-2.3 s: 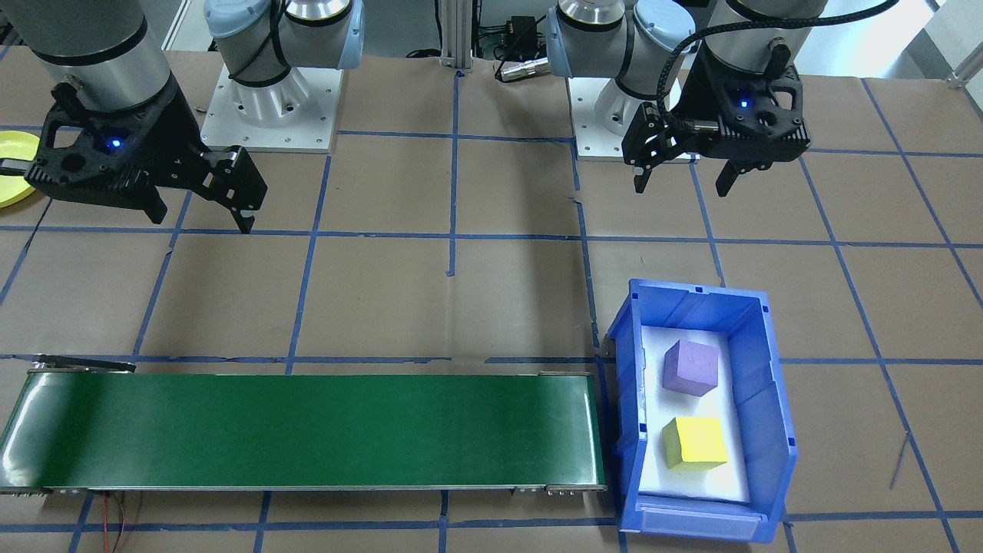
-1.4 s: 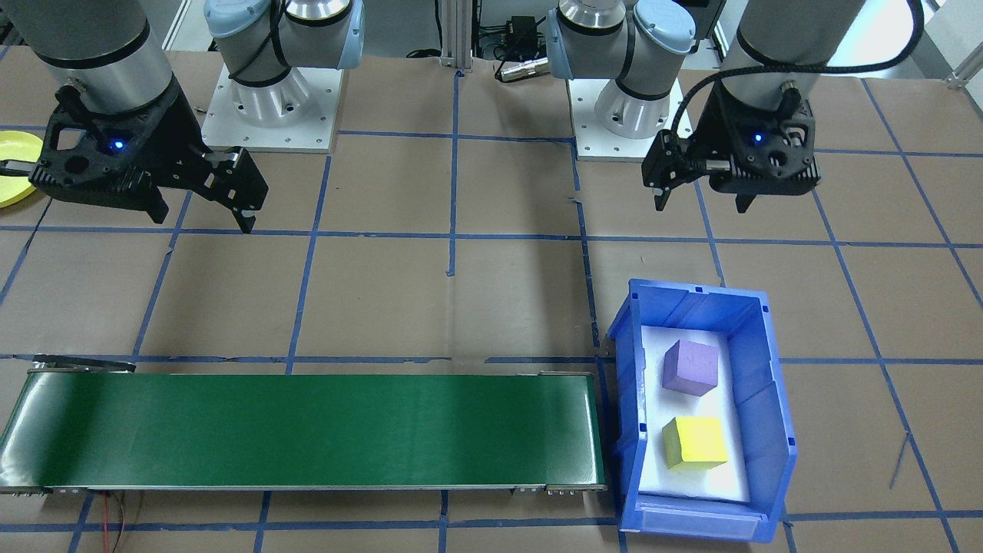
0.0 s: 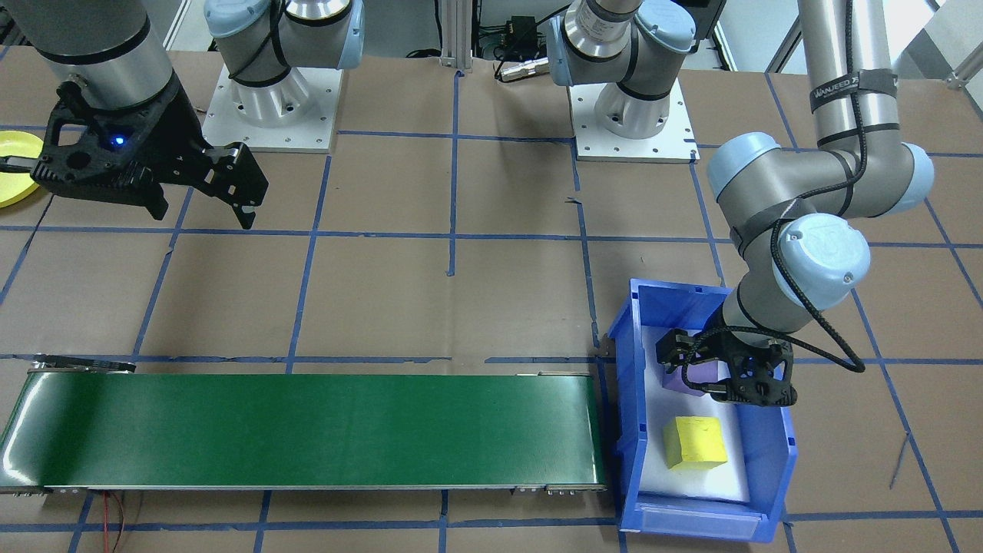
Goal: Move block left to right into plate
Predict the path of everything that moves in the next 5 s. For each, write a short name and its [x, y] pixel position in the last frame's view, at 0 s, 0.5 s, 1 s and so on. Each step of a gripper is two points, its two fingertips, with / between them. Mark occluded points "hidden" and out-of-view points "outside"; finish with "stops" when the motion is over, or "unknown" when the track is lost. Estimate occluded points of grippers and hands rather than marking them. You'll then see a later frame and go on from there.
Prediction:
purple block: [690, 367] [692, 363] [693, 360] [664, 372] [610, 398] [560, 421] [539, 420] [519, 419] [495, 419] [471, 419] [445, 419]
robot's left gripper: [732, 373]/[671, 369] [696, 373]/[666, 371] [695, 368]/[678, 368] [695, 358]/[676, 359] [618, 385]/[596, 388] [594, 413]/[533, 420] [587, 410]/[523, 416] [625, 403]/[554, 404] [727, 421]/[657, 424] [737, 435]/[674, 440] [705, 451]/[683, 453]
robot's right gripper: [247, 222]/[166, 214] [247, 222]/[166, 214] [247, 222]/[166, 214] [248, 222]/[167, 214] [248, 223]/[167, 214] [248, 222]/[166, 214] [248, 222]/[167, 213] [248, 222]/[167, 213] [248, 222]/[167, 213] [244, 220]/[164, 212] [234, 242]/[155, 231]

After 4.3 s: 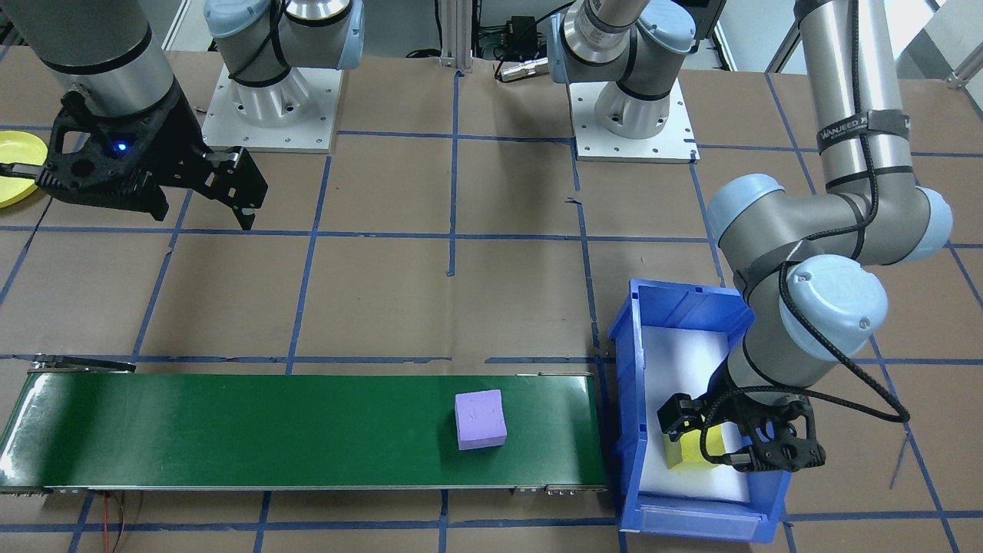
purple block: [479, 419] [453, 419] [428, 419] [403, 419] [379, 419] [354, 419] [328, 419] [302, 419] [276, 419] [251, 419] [225, 420]
yellow block: [694, 442] [695, 443] [692, 442] [658, 421] [624, 401] [595, 393] [572, 405] [550, 417] [526, 420] [501, 420] [476, 419]
robot's left gripper: [739, 430]/[675, 436] [715, 448]/[680, 451] [707, 452]/[687, 453] [719, 412]/[698, 415] [650, 376]/[627, 378] [606, 402]/[577, 405] [599, 416]/[542, 422] [606, 412]/[540, 417] [655, 330]/[581, 333] [722, 200]/[644, 205] [725, 169]/[647, 172]
robot's right gripper: [247, 223]/[167, 214] [240, 223]/[160, 213] [208, 304]/[133, 294] [137, 351]/[66, 345] [117, 380]/[54, 384] [119, 390]/[62, 397] [120, 403]/[63, 411] [158, 405]/[98, 415] [221, 414]/[159, 423] [230, 416]/[168, 422] [237, 412]/[176, 419]

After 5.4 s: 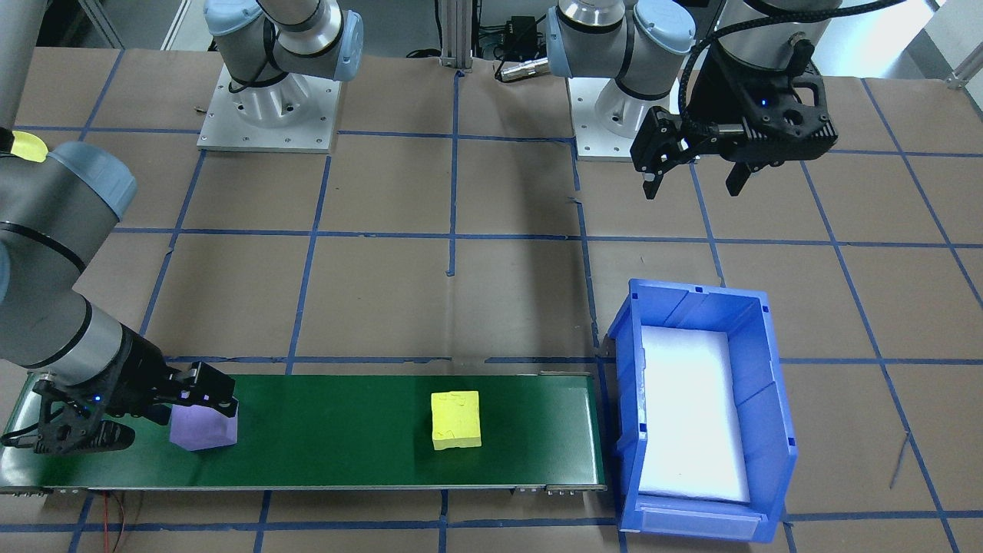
purple block: [203, 421] [174, 420] [149, 419] hidden hidden hidden hidden hidden hidden hidden hidden
yellow block: [455, 419] [431, 419] [408, 419] [383, 419] [358, 419] [333, 419] [310, 419] [286, 419] [261, 419] [236, 419] [211, 421]
robot's right gripper: [235, 411]/[174, 418] [217, 415]/[178, 419] [155, 416]/[126, 417] outside outside outside outside outside outside [104, 376]/[35, 395] [193, 397]/[132, 414]

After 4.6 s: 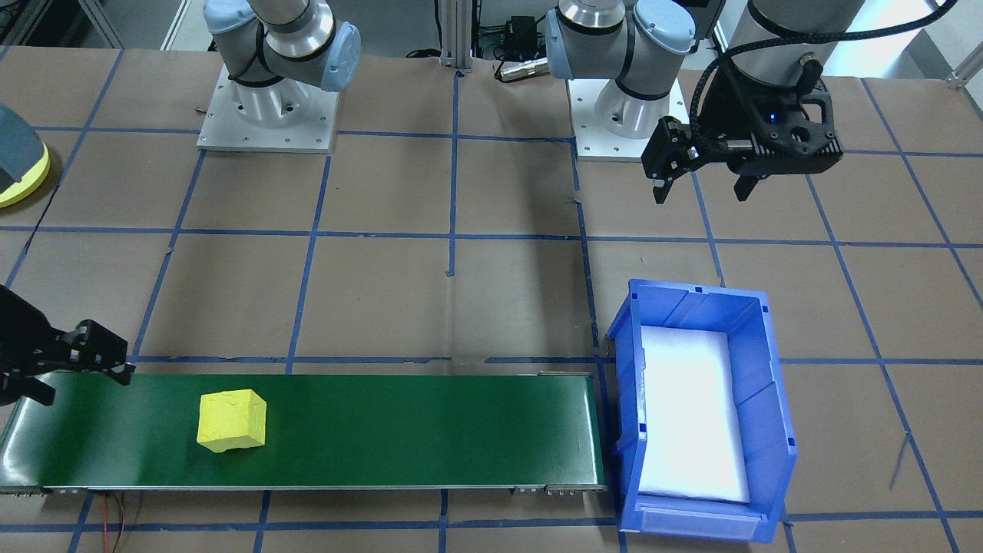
yellow block: [230, 419] [206, 422] [177, 418] [109, 365] [41, 311] [0, 242] [0, 175] [0, 163] stops
robot's right gripper: [129, 381]/[60, 399] [202, 401]/[143, 417] [216, 423]/[172, 435] [176, 430]/[159, 433] [40, 377]/[20, 380] outside [1, 181]/outside [4, 169]/outside [5, 167]/outside outside outside

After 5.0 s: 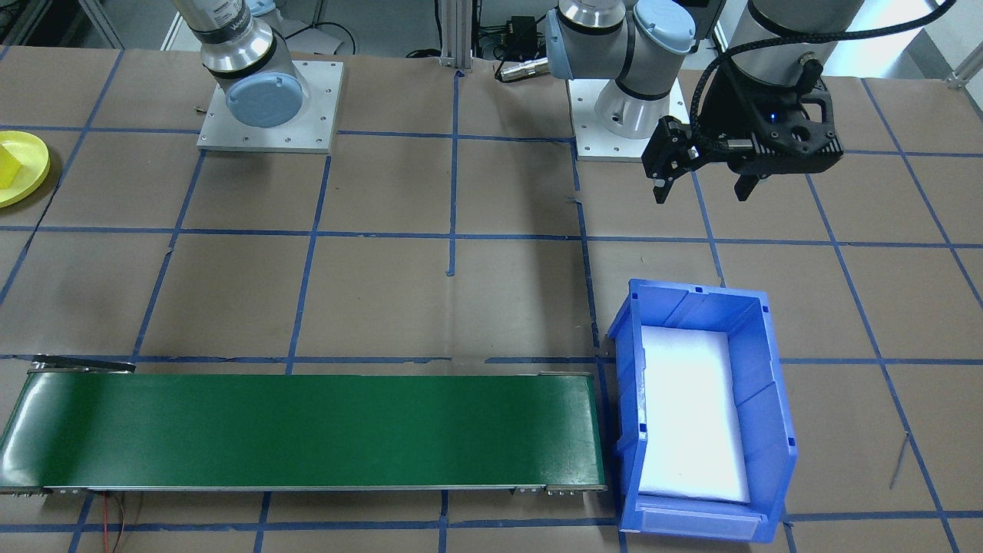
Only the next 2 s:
robot's right gripper: outside outside [3, 134]/outside [183, 146]/[103, 154] [287, 173]/[206, 170]

